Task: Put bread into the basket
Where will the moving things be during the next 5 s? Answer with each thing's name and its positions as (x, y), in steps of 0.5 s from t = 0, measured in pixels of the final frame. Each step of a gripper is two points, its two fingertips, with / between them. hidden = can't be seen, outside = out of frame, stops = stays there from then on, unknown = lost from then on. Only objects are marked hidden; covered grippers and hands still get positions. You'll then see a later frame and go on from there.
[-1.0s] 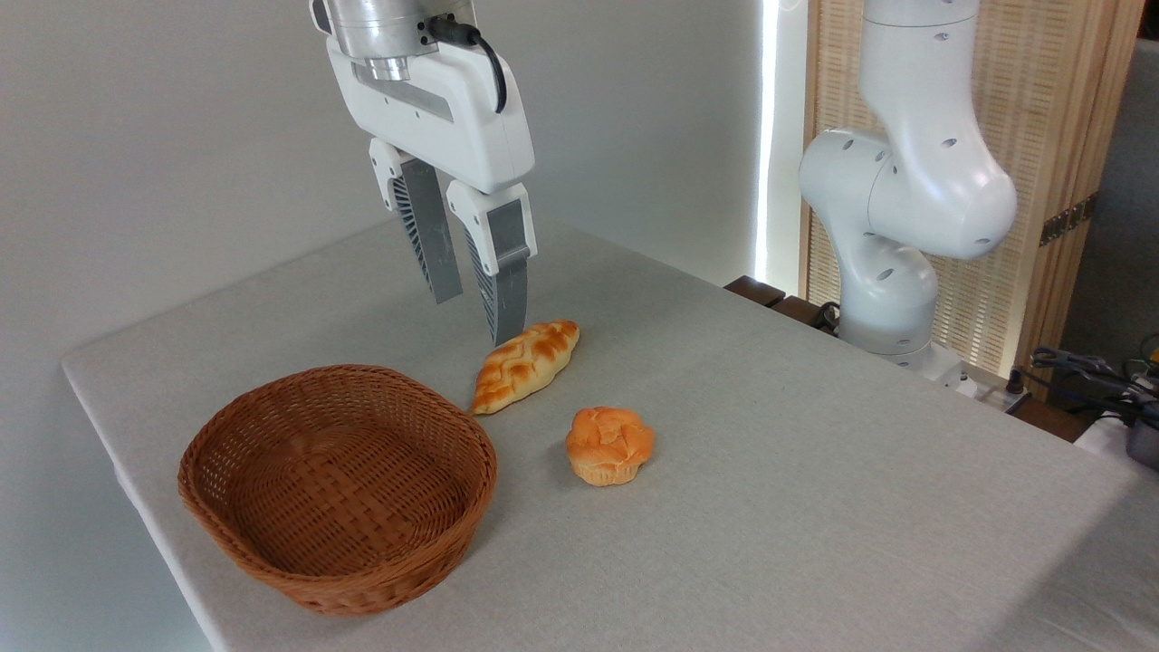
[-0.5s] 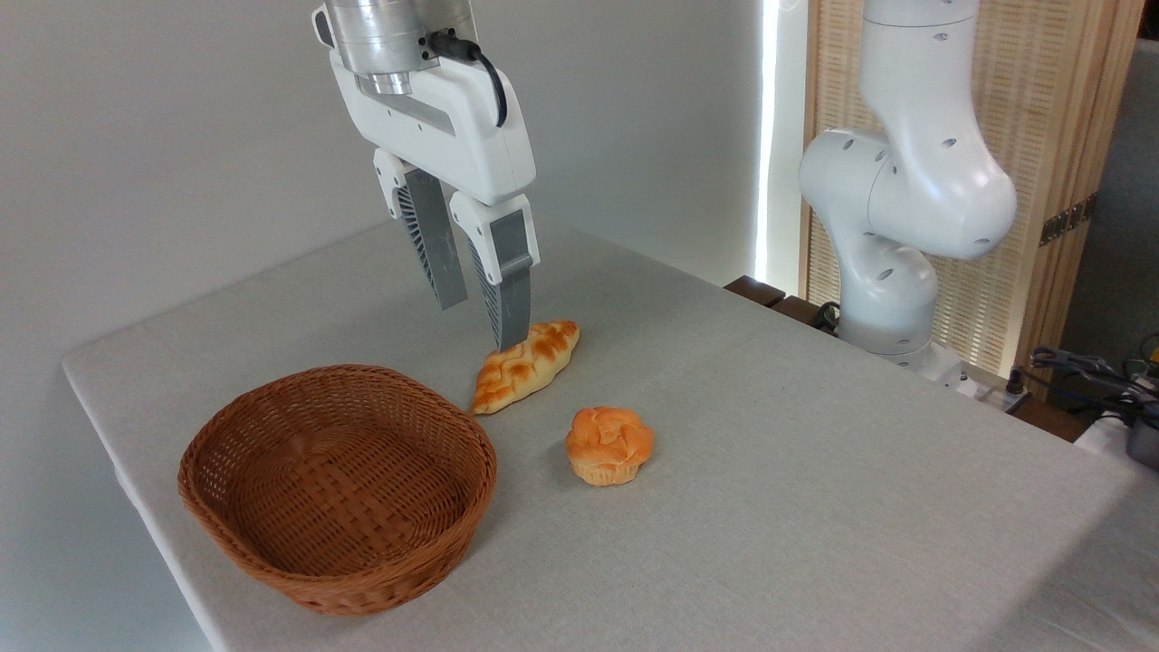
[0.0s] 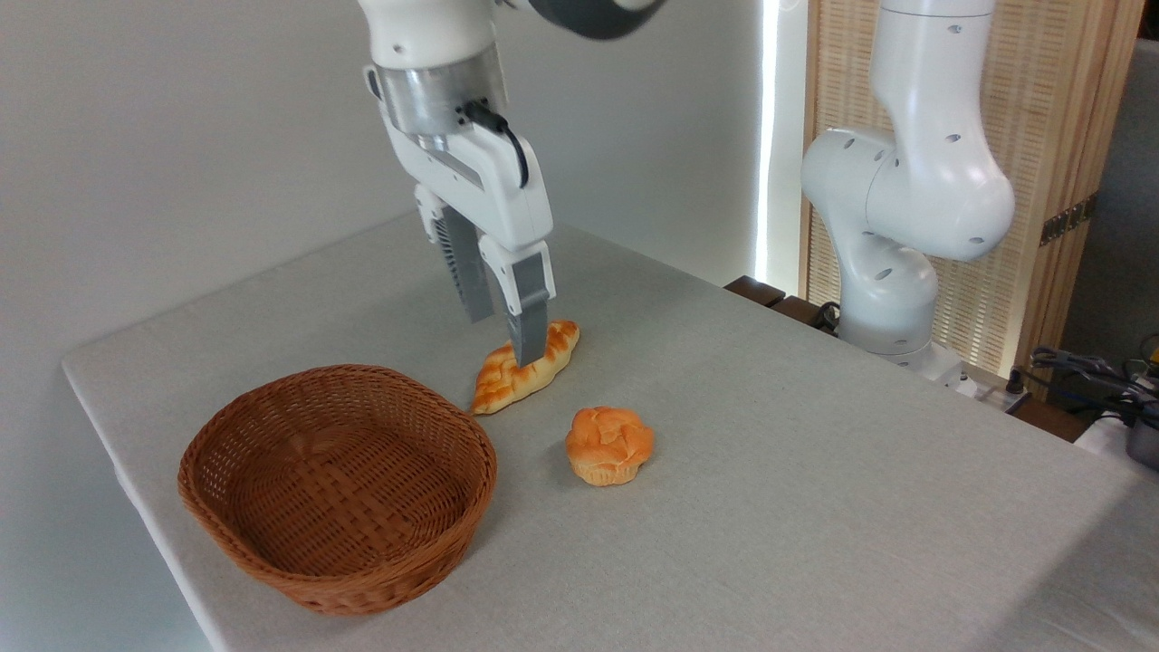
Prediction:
long braided bread loaf: (525, 366) (525, 366) (525, 366) (524, 366) (521, 364) (515, 360) (472, 328) (387, 349) (312, 412) (323, 451) (327, 478)
white gripper with grey fingers: (482, 317)/(531, 360) (485, 310)/(541, 340) (494, 340)/(551, 368) (496, 347)/(552, 374) (495, 350)/(546, 375) (493, 347)/(531, 367) (455, 316)/(484, 336) (373, 335)/(400, 359) (298, 387)/(324, 417) (293, 382)/(324, 426) (282, 374)/(318, 427)

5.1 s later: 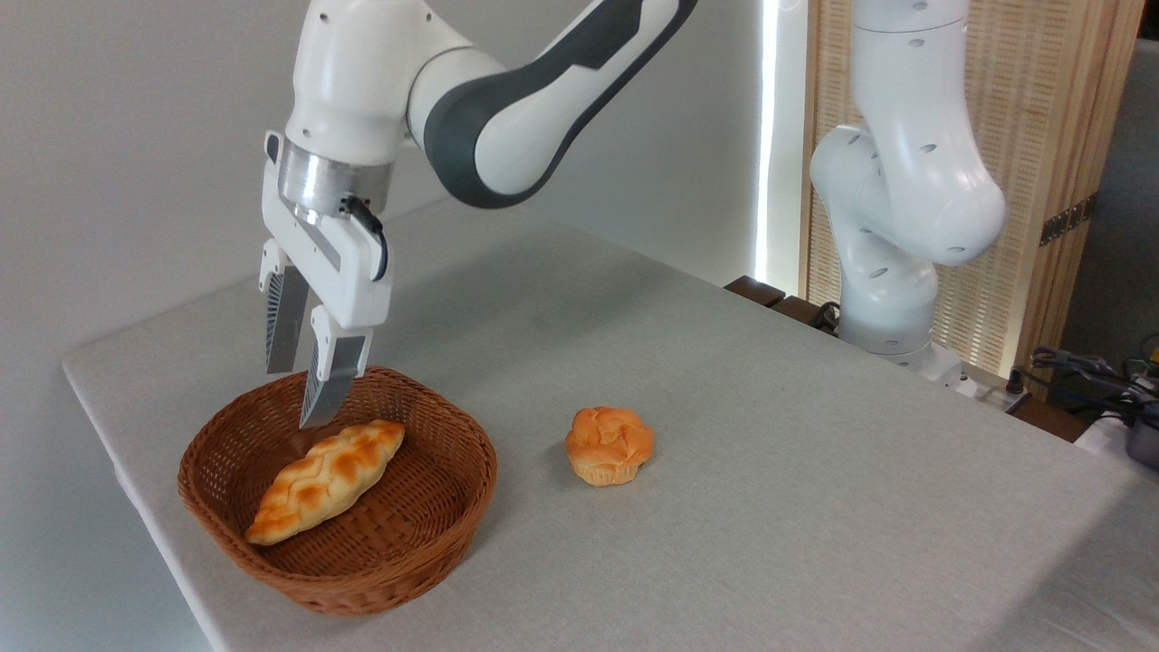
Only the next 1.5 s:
white gripper with grey fingers: (279, 371)/(315, 426) (364, 301)/(424, 348) (409, 273)/(473, 315) (417, 283)/(478, 323)

